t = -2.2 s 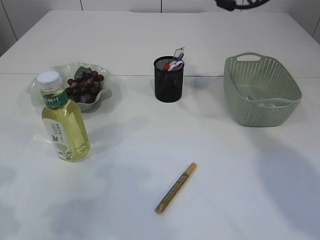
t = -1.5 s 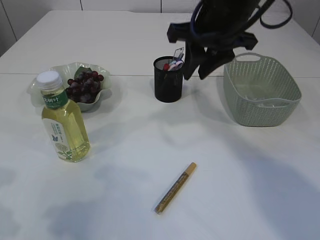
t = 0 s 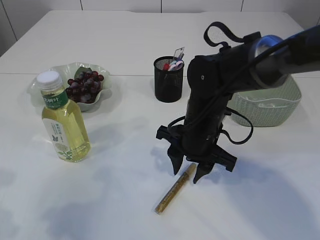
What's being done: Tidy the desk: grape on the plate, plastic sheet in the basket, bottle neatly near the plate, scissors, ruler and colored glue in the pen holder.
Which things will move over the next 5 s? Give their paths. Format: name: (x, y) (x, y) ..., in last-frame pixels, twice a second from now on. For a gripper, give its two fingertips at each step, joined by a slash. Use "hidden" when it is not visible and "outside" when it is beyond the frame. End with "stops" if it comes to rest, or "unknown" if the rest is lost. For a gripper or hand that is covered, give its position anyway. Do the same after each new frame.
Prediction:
gold glitter glue tube: (175, 188) (175, 188) (175, 188) (173, 187) (164, 165) (158, 97) (166, 31) (174, 17) (172, 30) (170, 60) (170, 74)
robot's right gripper: (177, 172)/(195, 180) (174, 175)/(191, 184) (175, 176)/(192, 185) (180, 179)/(187, 182) (165, 157)/(171, 160) (156, 88)/(161, 93) (164, 11)/(167, 15) outside (169, 22)/(173, 21) (163, 28)/(172, 26) (172, 17)/(184, 18)

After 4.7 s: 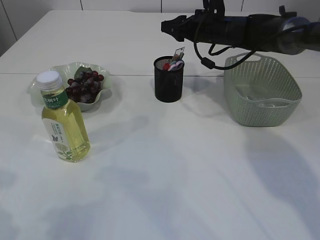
robot's right gripper: (162, 27)/(173, 26) (182, 23)/(195, 25) (231, 47)/(249, 46) (266, 72)/(287, 70) outside outside stops

